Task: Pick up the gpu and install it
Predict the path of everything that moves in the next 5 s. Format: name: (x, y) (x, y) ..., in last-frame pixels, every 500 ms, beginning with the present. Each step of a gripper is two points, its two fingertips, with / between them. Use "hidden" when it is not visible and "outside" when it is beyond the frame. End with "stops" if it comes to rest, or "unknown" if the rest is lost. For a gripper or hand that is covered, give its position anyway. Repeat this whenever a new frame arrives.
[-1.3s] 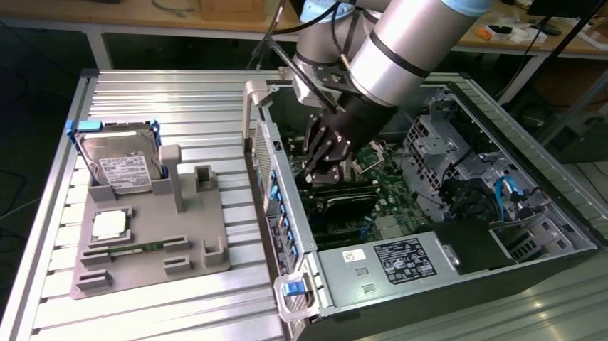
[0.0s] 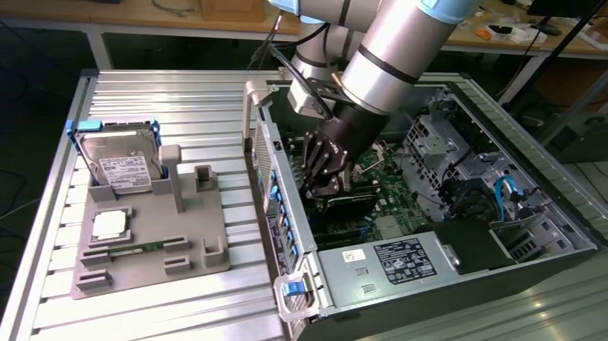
gripper: (300, 203)/(300, 203) (299, 203)/(300, 204) (298, 202)/(298, 203) (297, 202)/(298, 202) (300, 204)/(300, 204) (305, 203)/(305, 203) (305, 202)/(305, 203) (305, 199)/(305, 200) (305, 193)/(305, 193) (304, 188)/(304, 188) (302, 186)/(303, 186)

